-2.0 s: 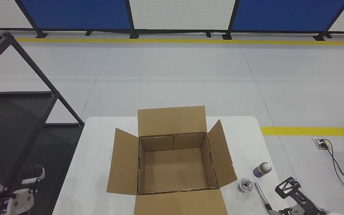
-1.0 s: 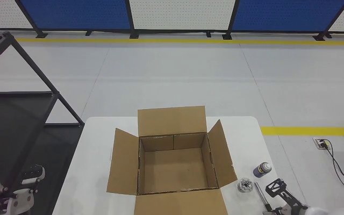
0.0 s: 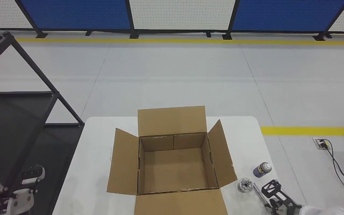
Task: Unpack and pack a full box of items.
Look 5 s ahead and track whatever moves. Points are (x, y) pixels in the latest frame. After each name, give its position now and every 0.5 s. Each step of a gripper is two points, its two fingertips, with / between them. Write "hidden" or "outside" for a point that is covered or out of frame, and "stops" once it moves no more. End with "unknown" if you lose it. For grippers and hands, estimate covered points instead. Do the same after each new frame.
metal rod with black band: (268, 207) (267, 206) (268, 205) (287, 194) (294, 192) (285, 188) (252, 184) (215, 180) (178, 176) hidden hidden
robot's right gripper: (266, 210)/(273, 205) (265, 210)/(271, 205) (268, 207)/(269, 205) (285, 196)/(287, 194) (292, 193)/(293, 190) (285, 192)/(286, 189) (238, 174)/(238, 170) (180, 180)/(180, 176) (177, 177)/(177, 173) (164, 163)/(164, 159) (169, 157)/(169, 154)

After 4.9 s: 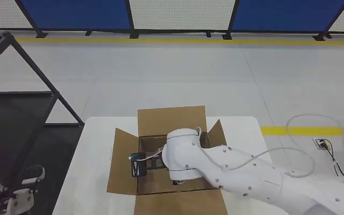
robot's right gripper: (165, 158)/(164, 155) (176, 160)/(176, 157) (178, 165)/(178, 162) (177, 168)/(177, 164) (174, 167)/(174, 158) (168, 156)/(168, 143) (196, 155)/(200, 142) (244, 157)/(258, 140) (246, 208)/(261, 170) (238, 204)/(250, 172) (238, 202)/(250, 177)

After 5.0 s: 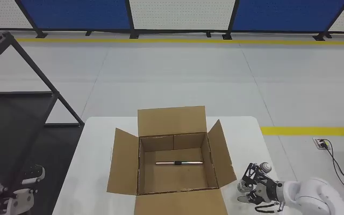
silver cylindrical metal part: (245, 185) (228, 197) (229, 200) (228, 196) (224, 186) (223, 183) (225, 189) (228, 196) (228, 197) (227, 193) (225, 187)
robot's right gripper: (238, 202)/(250, 177) (239, 192)/(244, 181) (238, 194)/(242, 180) (232, 204)/(233, 187) (233, 199)/(235, 174) (239, 195)/(245, 160) (245, 183)/(252, 150) (245, 183)/(252, 150) (244, 198)/(248, 162) (239, 212)/(243, 177) (232, 210)/(233, 174)

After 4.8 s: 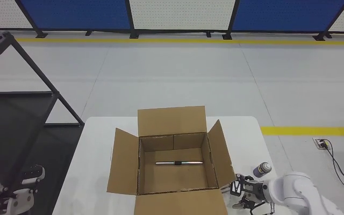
silver cylindrical metal part: (225, 188) (224, 185) (226, 189) (227, 190) (232, 186) (250, 182) (267, 175) (260, 174) (253, 173) (232, 173) (198, 164)
robot's right gripper: (234, 211)/(236, 176) (231, 209)/(231, 174) (229, 208)/(228, 174) (226, 196)/(227, 183) (232, 191)/(234, 178) (247, 189)/(250, 176) (268, 181)/(276, 168) (270, 192)/(277, 172) (246, 181)/(251, 160) (231, 184)/(235, 163) (184, 169)/(186, 149)

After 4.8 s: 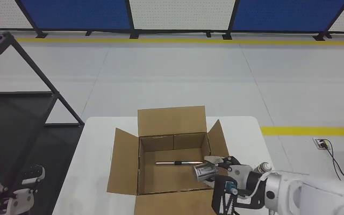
silver cylindrical metal part: (206, 171) (186, 152) (174, 153) (172, 163) (175, 168) (176, 170) (177, 170) (180, 171) stops
robot's right gripper: (202, 179)/(205, 159) (172, 150)/(177, 133) (172, 161)/(174, 144) (173, 171)/(173, 156) (176, 173)/(178, 161) (175, 174)/(177, 162) (176, 175)/(178, 161) (176, 181)/(181, 154) (173, 176)/(179, 142) (184, 186)/(193, 137) (216, 176)/(240, 129)

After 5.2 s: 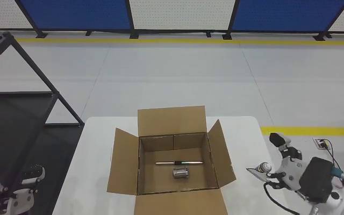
blue spray can: (262, 170) (262, 170) (262, 170) (265, 167) (268, 164) (282, 152) (243, 156) (191, 160) (183, 158) (175, 155) (167, 153)
robot's right gripper: (246, 173)/(273, 132) (267, 175)/(295, 142) (256, 171)/(282, 148) (257, 174)/(282, 159) (254, 171)/(272, 160) (278, 149)/(286, 144) (237, 163)/(245, 148) (183, 166)/(188, 152) (180, 170)/(185, 155) (155, 159)/(159, 148) (155, 152)/(159, 143)

